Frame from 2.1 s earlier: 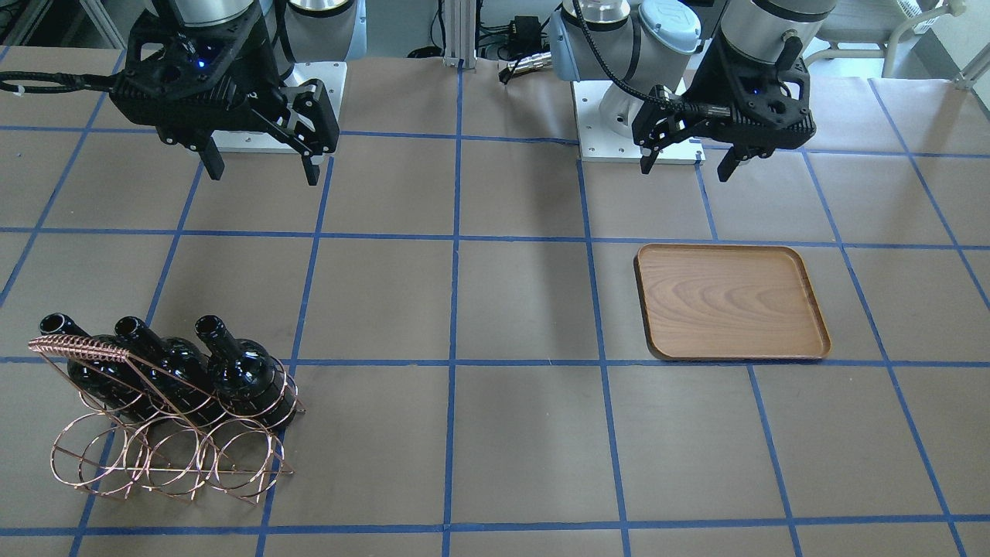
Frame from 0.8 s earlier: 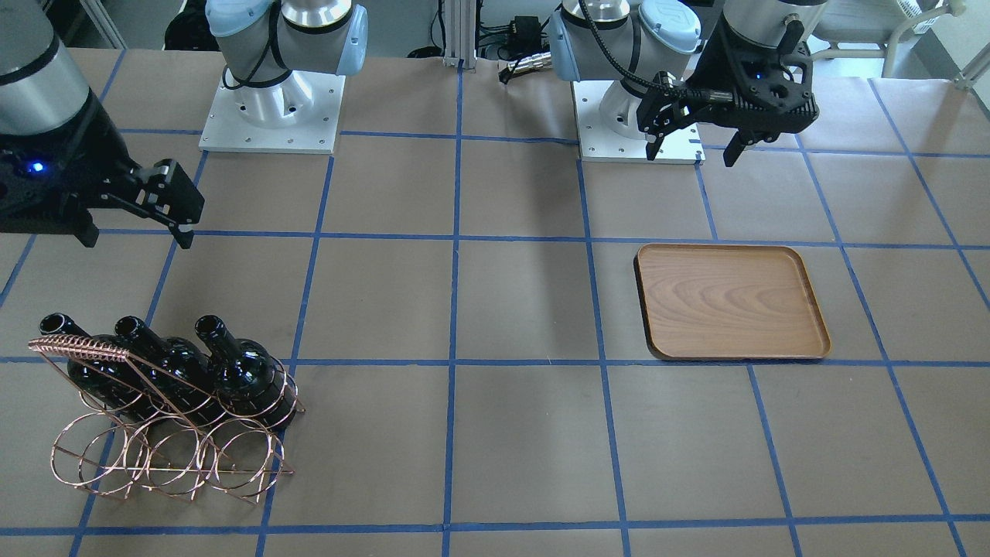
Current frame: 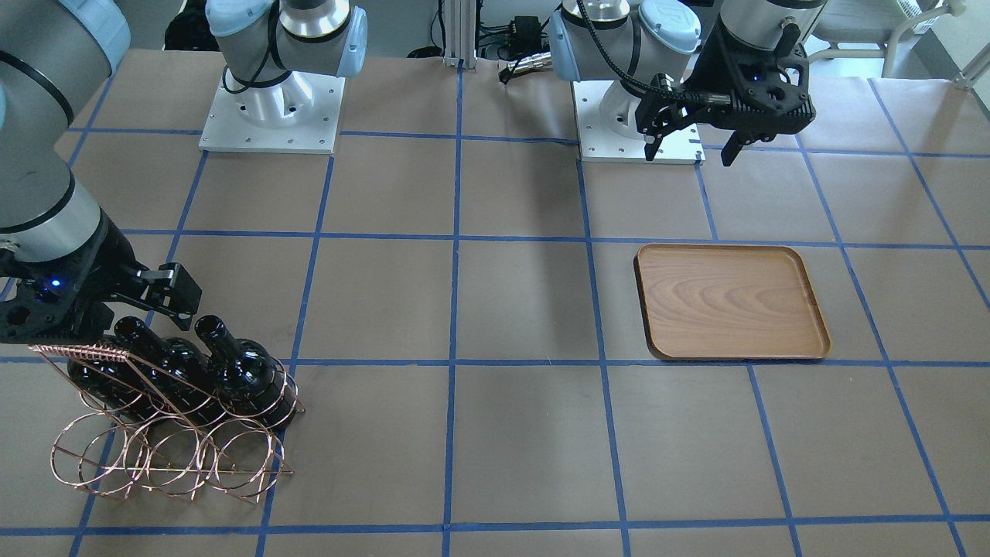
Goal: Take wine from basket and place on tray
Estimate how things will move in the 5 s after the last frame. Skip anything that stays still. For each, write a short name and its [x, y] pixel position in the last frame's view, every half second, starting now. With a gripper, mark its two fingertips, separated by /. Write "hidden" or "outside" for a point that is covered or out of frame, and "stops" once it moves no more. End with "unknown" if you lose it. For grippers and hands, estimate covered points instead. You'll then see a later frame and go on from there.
dark wine bottle: [179, 374] [179, 374] [181, 357] [186, 304] [201, 255] [350, 267] [481, 281] [557, 280] [568, 279] [578, 278] [583, 277]
robot's left gripper: [723, 159]/[653, 154] [723, 160]/[654, 155] [723, 160]/[654, 155] [724, 161]/[655, 155] [727, 161]/[658, 156] [733, 163]/[663, 158] [761, 168]/[691, 165] [773, 170]/[703, 167] stops
robot's right gripper: [185, 310]/[111, 310] [172, 319]/[107, 318] [150, 321]/[121, 320] [111, 264]/[76, 262] [170, 186]/[137, 183] [347, 189]/[322, 183] [486, 221]/[464, 212] [556, 219]/[537, 208] [575, 214]/[557, 203] [584, 218]/[547, 197] [534, 217]/[471, 189]

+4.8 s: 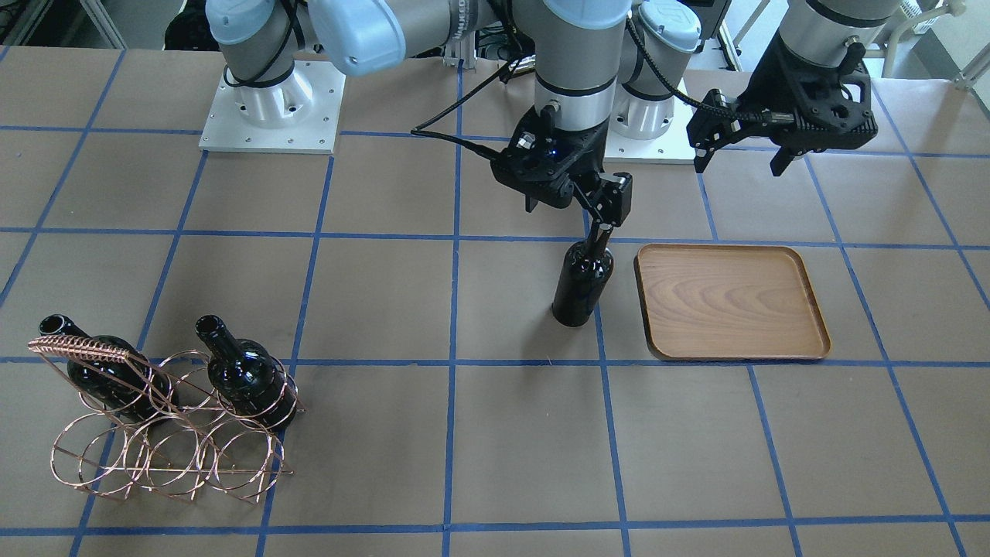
dark wine bottle: [583, 277] [583, 277] [583, 277] [583, 277] [583, 277] [582, 277] [586, 277] [627, 282] [667, 287] [709, 281] [750, 273]
robot's left gripper: [772, 170]/[702, 167] [761, 178]/[692, 174] [685, 184]/[617, 176] [641, 210]/[577, 198] [632, 232]/[571, 219] [619, 237]/[578, 227] [610, 236]/[588, 231] [619, 238]/[597, 233] [693, 240]/[669, 234] [771, 240]/[747, 234] [798, 235]/[776, 228]
robot's right gripper: [574, 221]/[521, 194] [466, 203]/[395, 179] [332, 166]/[249, 156] [285, 148]/[200, 140] [275, 157]/[185, 149] [282, 159]/[192, 151] [287, 153]/[198, 147] stops

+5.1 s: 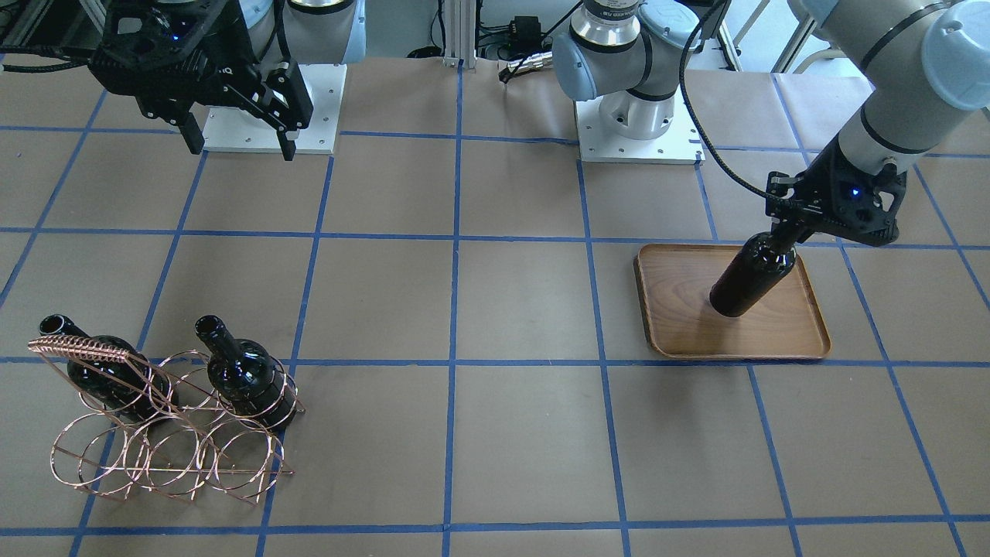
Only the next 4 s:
robot's left gripper: [801, 234]/[778, 228] [813, 235]/[791, 229] [810, 237]/[788, 231] [819, 234]/[781, 224] [842, 203]/[776, 192] [828, 161]/[755, 156] [796, 153]/[723, 148] [757, 157]/[684, 153] [743, 161]/[671, 156]

